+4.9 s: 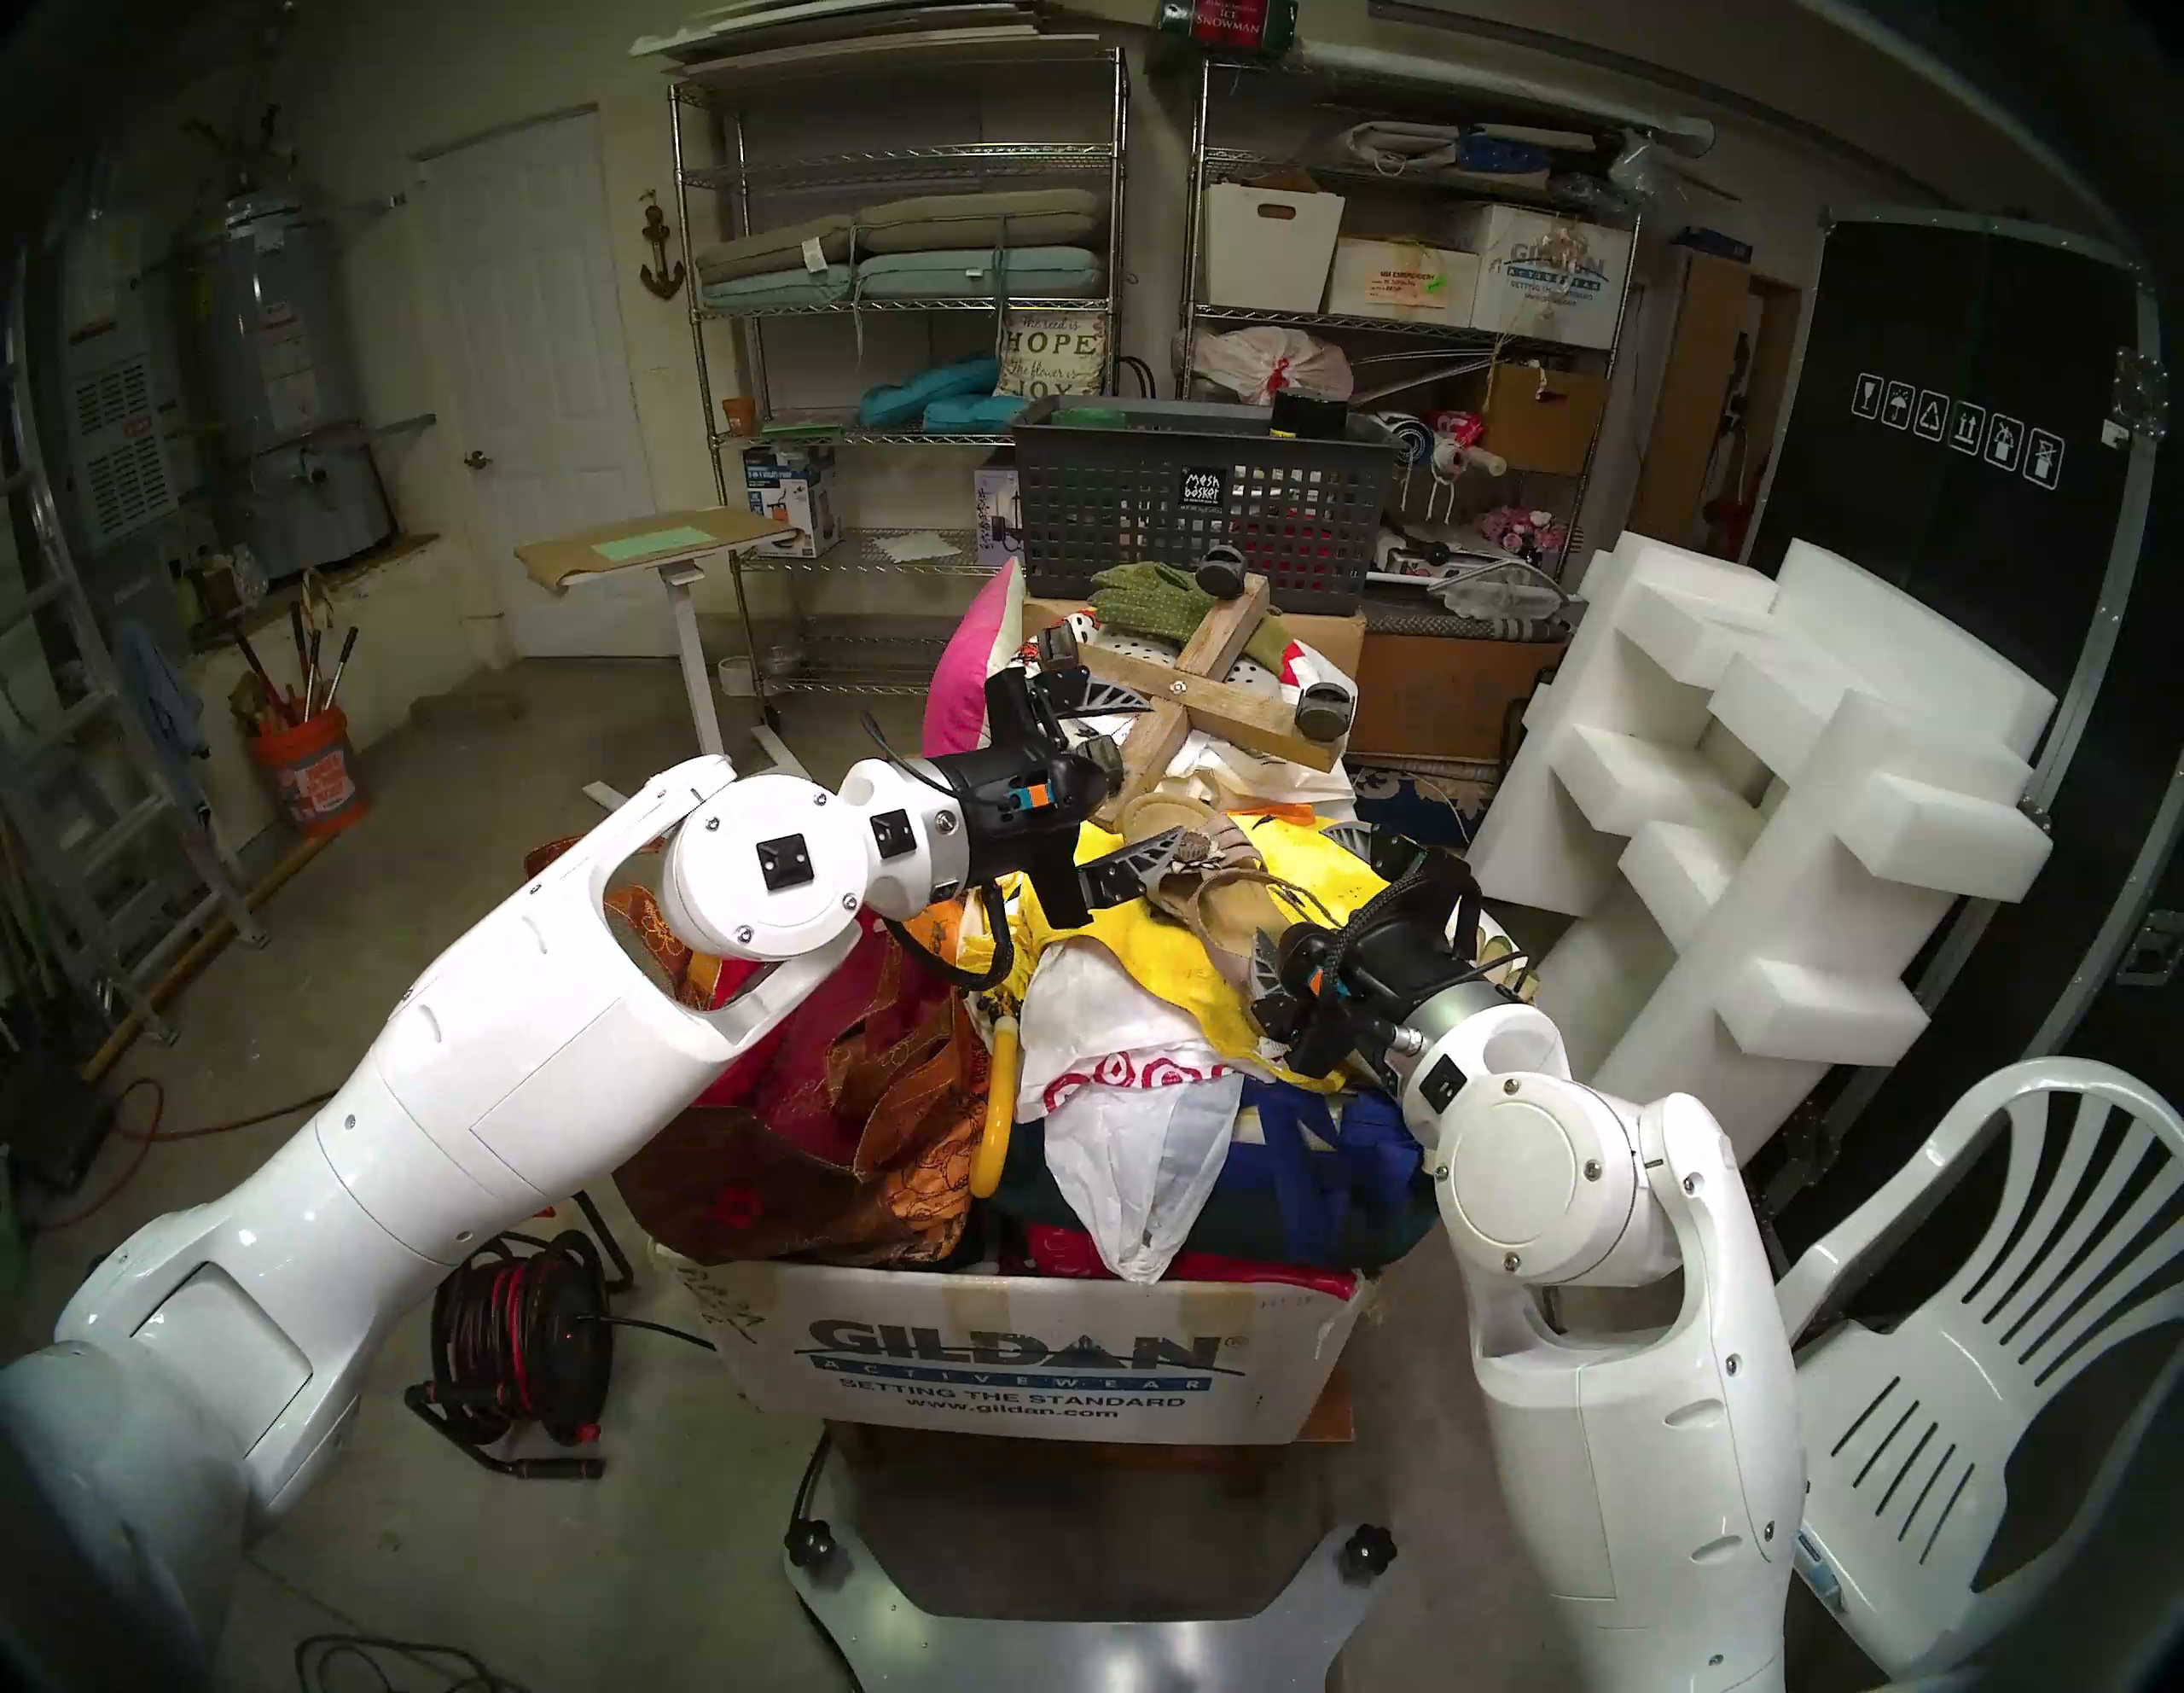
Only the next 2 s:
robot's left gripper: (1154, 704)/(1184, 821) (1124, 652)/(1172, 769) (1104, 654)/(1161, 770) stops
robot's right gripper: (1325, 830)/(1261, 926) (1347, 771)/(1266, 868) (1399, 726)/(1308, 812) stops

